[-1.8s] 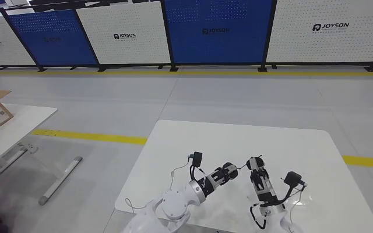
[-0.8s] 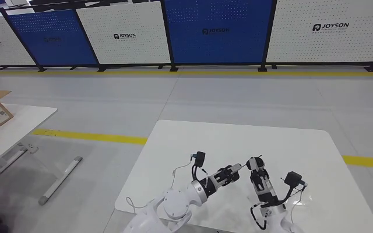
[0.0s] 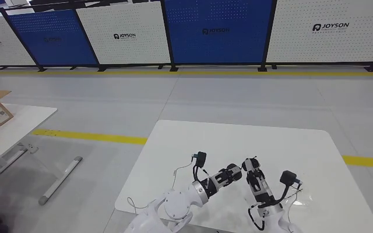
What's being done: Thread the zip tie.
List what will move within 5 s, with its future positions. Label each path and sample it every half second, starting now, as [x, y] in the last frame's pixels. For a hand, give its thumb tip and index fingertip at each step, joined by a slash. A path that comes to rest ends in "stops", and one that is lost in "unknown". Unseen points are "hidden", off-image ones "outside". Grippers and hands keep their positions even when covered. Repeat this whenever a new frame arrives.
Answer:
black zip tie: [244, 166] [245, 166] [246, 165] [248, 165] [249, 165] [249, 164] [248, 164] [248, 164] [247, 163] [243, 159] [239, 153]
hand on the left: [240, 168]/[239, 170] [239, 168]/[238, 170] [239, 167]/[238, 169] [239, 166]/[237, 169] [238, 164]/[235, 168] [236, 165]/[235, 168] [236, 166]/[235, 168] [236, 165]/[235, 168] [235, 166]/[235, 168] [233, 161]/[233, 164] [229, 157]/[229, 159]
hand on the right: [247, 160]/[247, 163] [249, 159]/[249, 163] [250, 159]/[250, 163] [253, 159]/[253, 163] [256, 158]/[256, 162] [256, 158]/[255, 161] [256, 157]/[255, 161] [255, 157]/[255, 160] [255, 157]/[254, 160] [252, 156]/[254, 161] [252, 161]/[262, 167]
robot's left gripper: [236, 170] [235, 169] [234, 169] [235, 169] [232, 166] [232, 167] [232, 167] [232, 167] [231, 168] [229, 164] [226, 159]
robot's right gripper: [249, 163] [252, 161] [255, 161] [255, 162] [258, 162] [258, 161] [256, 161] [257, 161] [256, 160] [254, 160] [258, 165]

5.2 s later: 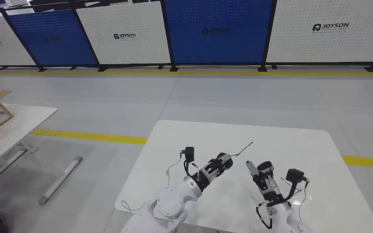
black zip tie: [240, 153] [240, 153] [240, 153] [242, 155] [244, 157] [246, 159] [249, 160] [247, 158] [248, 158] [248, 159] [244, 163]
hand on the left: [230, 156]/[230, 158] [230, 157]/[230, 159] [231, 157]/[231, 159] [232, 158]/[232, 161] [234, 160]/[234, 162] [237, 162]/[236, 163] stops
hand on the right: [248, 162]/[260, 167] [236, 167]/[255, 169] [235, 170]/[255, 170] [237, 167]/[255, 168] [238, 164]/[255, 165] [239, 163]/[248, 163] [240, 163]/[246, 162] [242, 163]/[245, 161] stops
robot's left gripper: [226, 158] [226, 159] [227, 159] [228, 161] [230, 162] [232, 164] stops
robot's right gripper: [256, 164] [248, 168] [247, 170] [252, 165] [250, 165] [243, 165] [244, 163] [244, 164] [242, 166] [245, 164] [245, 164]

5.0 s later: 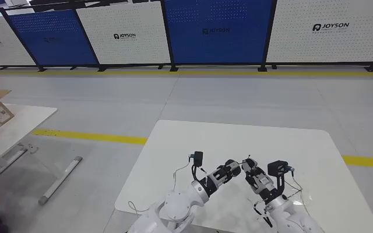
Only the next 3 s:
black zip tie: [244, 163] [245, 161] [243, 164] [242, 164] [241, 160] [221, 152] [210, 150]
hand on the left: [238, 164]/[238, 165] [239, 163]/[238, 165] [240, 163]/[239, 164] [240, 162]/[239, 164] [238, 159]/[238, 162] [218, 152]/[218, 154] [208, 150]/[209, 152]
hand on the right: [244, 163]/[245, 161] [241, 164]/[244, 163] [241, 166]/[244, 165] [241, 166]/[243, 165] [240, 165]/[243, 164] [266, 158]/[277, 162] [300, 155]/[310, 162]
robot's left gripper: [234, 165] [235, 165] [237, 165] [239, 165] [237, 163] [214, 152] [203, 151]
robot's right gripper: [245, 164] [242, 167] [241, 168] [241, 170] [239, 169] [271, 160] [314, 160]

